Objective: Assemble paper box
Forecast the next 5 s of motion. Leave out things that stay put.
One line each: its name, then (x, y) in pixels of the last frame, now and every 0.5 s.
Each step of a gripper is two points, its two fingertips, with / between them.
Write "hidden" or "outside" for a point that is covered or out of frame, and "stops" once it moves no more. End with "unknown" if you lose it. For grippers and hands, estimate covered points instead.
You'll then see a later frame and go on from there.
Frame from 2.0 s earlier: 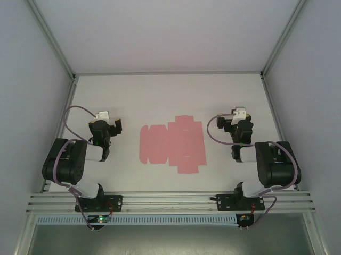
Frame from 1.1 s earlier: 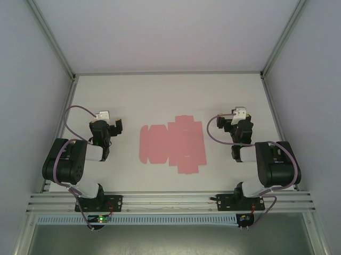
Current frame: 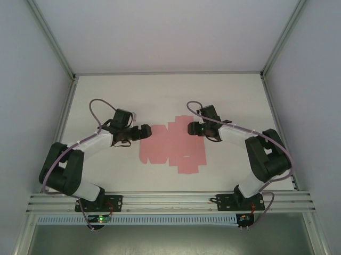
pink paper box blank: (174, 144) (174, 144) (178, 140) (177, 126) (177, 116) (176, 115) (175, 117) (170, 132) (168, 144) (168, 149) (167, 150)
robot's left gripper: (134, 135)/(149, 131) (141, 140)/(155, 134) (147, 139)/(150, 137) (150, 123)/(150, 123) (139, 125)/(139, 125) (139, 123)/(139, 123) (137, 125)/(137, 125) (113, 133)/(130, 128) (133, 113)/(149, 114) (149, 105)/(159, 118) (153, 112)/(157, 121)
robot's right gripper: (190, 128)/(199, 129) (192, 129)/(199, 131) (195, 125)/(202, 127) (199, 116)/(212, 117) (202, 122)/(205, 117) (204, 118)/(206, 115) (205, 116)/(205, 116) (188, 129)/(188, 129) (182, 126)/(182, 126) (176, 125)/(176, 125) (177, 125)/(177, 125)

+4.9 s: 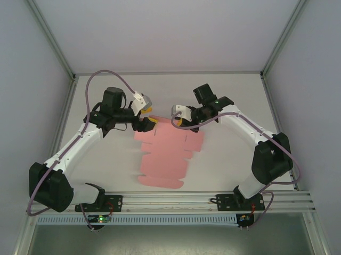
pink paper box blank: (167, 150) (167, 149) (168, 147) (169, 146) (166, 148) (169, 152) (170, 151) (165, 144) (159, 135) (163, 133) (164, 134)
robot's left gripper: (152, 110)/(158, 121) (156, 114)/(158, 119) (159, 114)/(159, 115) (161, 113)/(162, 113) (162, 115)/(162, 115) (164, 118)/(165, 118) (164, 118)/(164, 118) (167, 107)/(168, 108) (167, 107)/(169, 108) (145, 102)/(165, 111) (129, 117)/(145, 123)
robot's right gripper: (177, 125)/(177, 125) (177, 124)/(177, 124) (177, 122)/(177, 122) (178, 120)/(178, 120) (178, 128)/(178, 127) (172, 122)/(172, 121) (172, 123)/(172, 123) (172, 115)/(172, 115) (171, 114)/(171, 114) (176, 113)/(176, 113) (179, 110)/(179, 110)

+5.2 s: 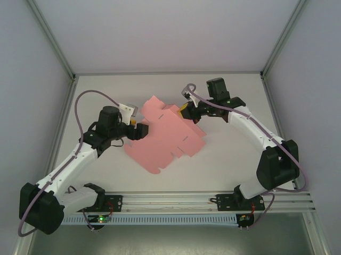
pink paper box blank: (164, 134) (164, 133) (164, 134) (166, 136) (169, 138) (171, 141) (172, 142) (172, 143) (173, 143) (173, 143) (173, 148)
robot's left gripper: (136, 121)/(148, 125) (143, 122)/(150, 126) (141, 121)/(149, 126) (149, 127)/(150, 128) (153, 129)/(153, 129) (159, 131)/(159, 131) (159, 128)/(165, 131) (139, 128)/(158, 132) (151, 142)/(157, 143) (156, 142)/(159, 142) (154, 144)/(158, 144)
robot's right gripper: (178, 112)/(178, 112) (179, 112)/(179, 112) (180, 113)/(180, 113) (180, 113)/(180, 113) (179, 114)/(179, 114) (176, 116)/(176, 116) (175, 117)/(175, 117) (176, 113)/(176, 113) (174, 113)/(174, 113) (170, 122)/(170, 122) (166, 125)/(166, 125)

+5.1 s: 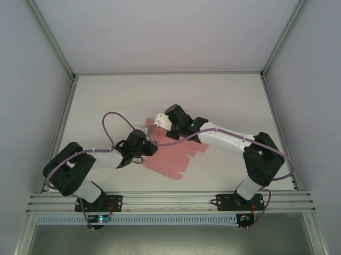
pink paper box blank: (173, 149) (174, 149) (175, 147) (175, 146) (175, 146) (175, 146) (176, 147) (177, 148) stops
robot's left gripper: (153, 144)/(157, 144) (152, 145)/(156, 145) (132, 128)/(150, 127) (116, 117)/(133, 112) (136, 120)/(147, 119) (145, 123)/(153, 125) (144, 115)/(152, 119) (150, 124)/(154, 127) (156, 127)/(156, 127) (156, 131)/(156, 131) (159, 130)/(159, 130)

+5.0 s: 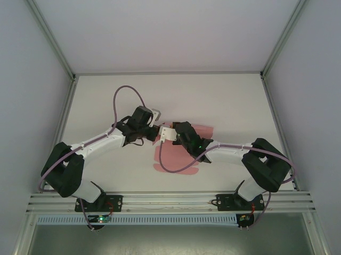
robot's left gripper: (159, 130)/(159, 130) (158, 131)/(159, 131) (161, 133)/(161, 133) (166, 137)/(166, 137) (151, 132)/(164, 137) (145, 140)/(159, 146) (150, 138)/(158, 141) (157, 136)/(158, 137) (157, 137)/(157, 137) (157, 135)/(157, 135) (151, 128)/(163, 136)
robot's right gripper: (172, 125)/(172, 125) (173, 126)/(173, 126) (173, 127)/(173, 127) (172, 129)/(172, 129) (171, 131)/(171, 131) (172, 130)/(172, 130) (172, 131)/(172, 131) (179, 129)/(179, 125) (186, 126)/(187, 122) (191, 122)/(191, 121) (191, 120)/(191, 120)

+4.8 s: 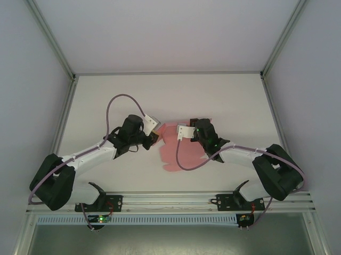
pink paper box blank: (182, 143) (182, 142) (182, 141) (182, 139) (184, 139) (185, 138) (186, 137) (187, 136) (188, 133) stops
robot's left gripper: (158, 133)/(159, 134) (129, 118)/(147, 121) (137, 125)/(149, 126) (156, 132)/(162, 135) (161, 135)/(167, 139) (164, 131)/(171, 136) (164, 130)/(171, 134) (166, 128)/(174, 133) (171, 123)/(176, 126) (173, 120)/(176, 121) (169, 119)/(171, 120)

